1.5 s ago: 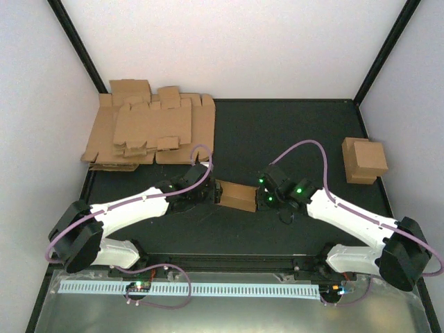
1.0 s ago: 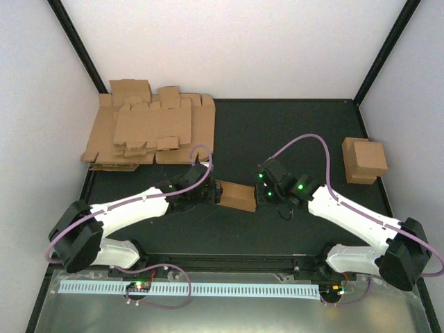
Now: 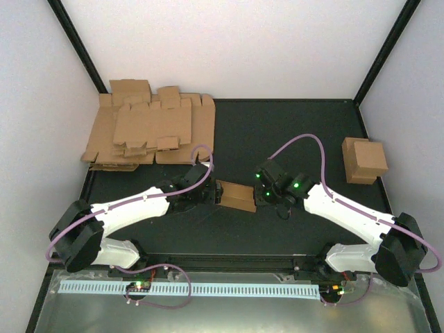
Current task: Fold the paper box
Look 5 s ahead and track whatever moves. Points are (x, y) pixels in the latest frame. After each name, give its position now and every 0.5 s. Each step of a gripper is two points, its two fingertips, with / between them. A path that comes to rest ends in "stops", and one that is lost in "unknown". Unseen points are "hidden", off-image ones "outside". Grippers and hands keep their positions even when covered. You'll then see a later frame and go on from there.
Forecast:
robot's left gripper: (206, 191)/(223, 192) (206, 191)/(223, 192) (206, 191)/(223, 192) (206, 191)/(223, 192) (207, 196)/(223, 195) (204, 201)/(221, 197) (196, 197)/(220, 196) (198, 192)/(216, 193) (199, 190)/(214, 191) (199, 181)/(222, 189) (218, 171)/(236, 190)
robot's right gripper: (259, 195)/(259, 195) (261, 197)/(261, 197) (259, 200)/(261, 199) (254, 198)/(262, 198) (257, 199)/(262, 198) (254, 190)/(260, 190) (253, 185)/(265, 183) (255, 186)/(264, 184) (258, 187)/(263, 186) (257, 187)/(260, 187) (255, 186)/(260, 185)

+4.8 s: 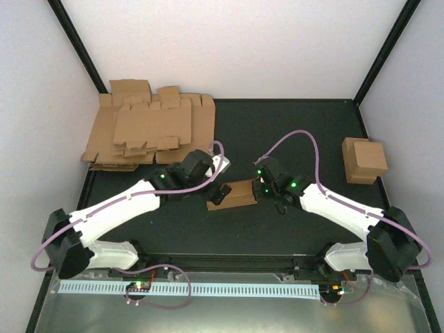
robot's left gripper: (210, 173)/(230, 190) (228, 175)/(241, 195) (232, 181)/(243, 201) (228, 183)/(238, 200) (229, 185)/(237, 199) stops
robot's right gripper: (257, 186)/(259, 186) (253, 184)/(261, 182) (254, 187)/(262, 185) (253, 185)/(260, 184) (254, 187)/(260, 185) (255, 186)/(258, 185) (252, 186)/(261, 183) (253, 183)/(262, 181) (257, 179)/(262, 177) (256, 181)/(262, 179) (257, 181)/(257, 181)

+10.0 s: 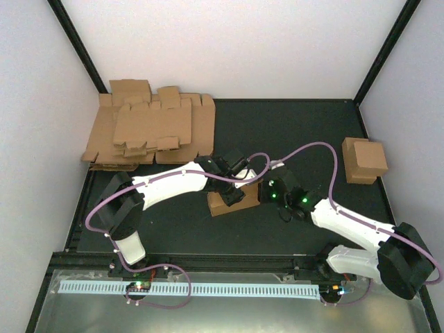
robot's left gripper: (232, 189)/(239, 200) (231, 188)/(239, 200) (227, 177)/(242, 198) (214, 181)/(229, 195) (204, 182)/(216, 189) (214, 190)/(220, 194) (215, 195)/(221, 199) (215, 196)/(221, 199) (216, 196)/(222, 200) stops
robot's right gripper: (259, 186)/(260, 186) (259, 187)/(259, 187) (260, 188)/(261, 188) (260, 188)/(261, 187) (258, 187)/(259, 187) (258, 187)/(258, 187) (257, 188)/(261, 188) (255, 196)/(270, 193) (253, 188)/(273, 185) (253, 182)/(274, 183) (253, 186)/(272, 189)

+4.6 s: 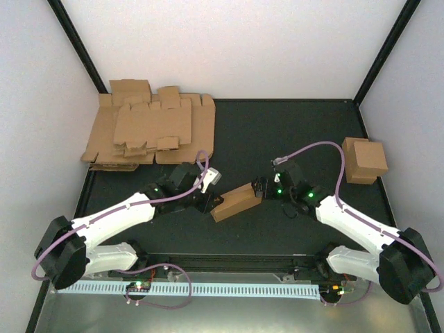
robot's left gripper: (217, 197)/(223, 201) (218, 199)/(224, 203) (219, 200)/(227, 206) (215, 199)/(227, 209) (213, 193)/(231, 207) (216, 193)/(219, 195) (218, 201)/(219, 202) (218, 201)/(220, 202) (219, 202)/(220, 203) (219, 204)/(220, 204) (213, 197)/(226, 205)
robot's right gripper: (253, 184)/(273, 185) (253, 187)/(272, 189) (253, 187)/(272, 188) (256, 179)/(276, 180) (256, 180)/(275, 180) (255, 180)/(274, 180) (257, 180)/(265, 179) (259, 181)/(262, 181) (261, 186)/(262, 186) (260, 186)/(263, 186) (261, 184)/(266, 183)

